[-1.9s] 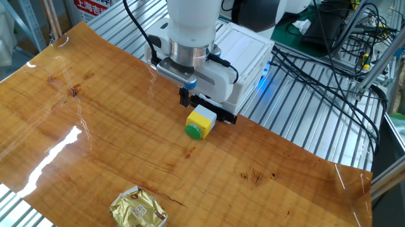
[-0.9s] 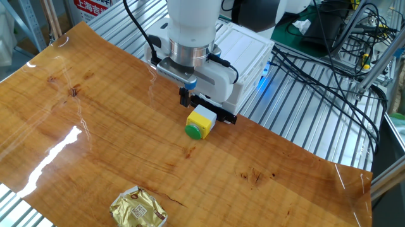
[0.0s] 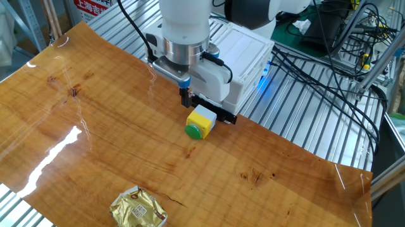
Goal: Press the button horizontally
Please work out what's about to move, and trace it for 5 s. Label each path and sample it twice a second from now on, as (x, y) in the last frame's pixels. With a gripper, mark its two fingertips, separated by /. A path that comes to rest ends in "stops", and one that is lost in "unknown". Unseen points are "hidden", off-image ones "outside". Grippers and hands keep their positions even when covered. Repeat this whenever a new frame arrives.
gripper: (186, 105)/(186, 105) (186, 105)/(186, 105) (186, 106)/(186, 106) (182, 109)/(182, 109) (179, 111)/(179, 111) (178, 113)/(178, 113) (178, 113)/(178, 113) (178, 113)/(178, 113) (178, 113)/(178, 113) (179, 116)/(179, 116) (179, 123)/(179, 123)

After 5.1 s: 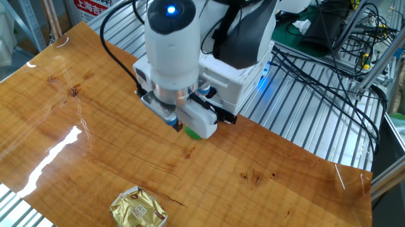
gripper: (177, 127)/(177, 127) (175, 136)/(175, 136) (176, 142)/(176, 142) (176, 144)/(176, 144) (176, 145)/(176, 145) (176, 145)/(176, 145) (176, 144)/(176, 144) (177, 144)/(177, 144) (181, 142)/(181, 142) (183, 142)/(183, 142) (184, 141)/(184, 141)

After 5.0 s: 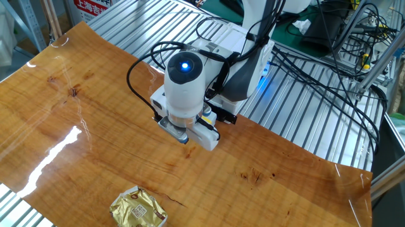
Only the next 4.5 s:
yellow and grey box with green button: (201, 122) (201, 122) (201, 122) (201, 121) (201, 121) (204, 122) (213, 130) stops
gripper: (184, 141)/(184, 141) (186, 140)/(186, 140) (186, 139)/(186, 139) (187, 138)/(187, 138) (188, 136)/(188, 136) (189, 134)/(189, 134) (192, 132)/(192, 132) (192, 131)/(192, 131) (191, 126)/(191, 126) (189, 119)/(189, 119)

